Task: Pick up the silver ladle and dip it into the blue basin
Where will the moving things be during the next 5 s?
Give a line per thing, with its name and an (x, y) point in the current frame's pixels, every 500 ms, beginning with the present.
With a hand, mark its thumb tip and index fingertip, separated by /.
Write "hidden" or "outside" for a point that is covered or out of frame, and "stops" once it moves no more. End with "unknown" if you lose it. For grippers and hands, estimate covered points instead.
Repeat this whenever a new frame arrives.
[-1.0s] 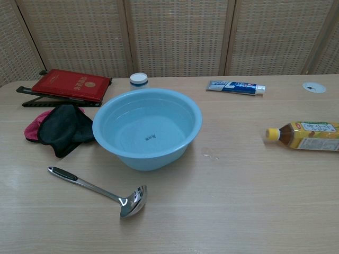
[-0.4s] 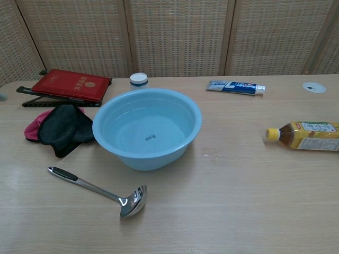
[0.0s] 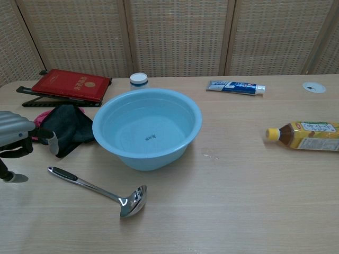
silver ladle: (103, 193) (103, 193) (103, 193) (103, 193) (103, 193) (99, 200) (96, 195) (106, 161) (120, 110) (136, 107) (143, 116)
five-fingered robot hand: (27, 179)/(55, 153) (57, 178)/(70, 167) (69, 182)/(81, 174) (77, 183)/(84, 178) (80, 184)/(85, 181) (79, 180)/(83, 178) (72, 170)/(77, 167) (79, 135)/(84, 132) (91, 89)/(95, 86) (108, 85)/(112, 83) (118, 93)/(121, 91)

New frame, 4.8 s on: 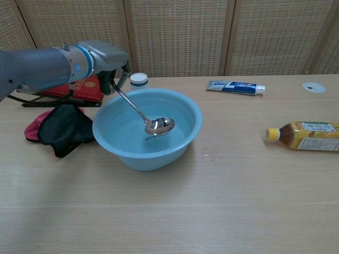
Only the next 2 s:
silver ladle: (141, 112) (146, 121) (148, 123) (150, 113) (145, 99)
five-fingered robot hand: (115, 90)/(119, 87) (121, 98)/(124, 97) (125, 98)/(128, 97) (127, 91)/(130, 88) (121, 76)/(126, 73)

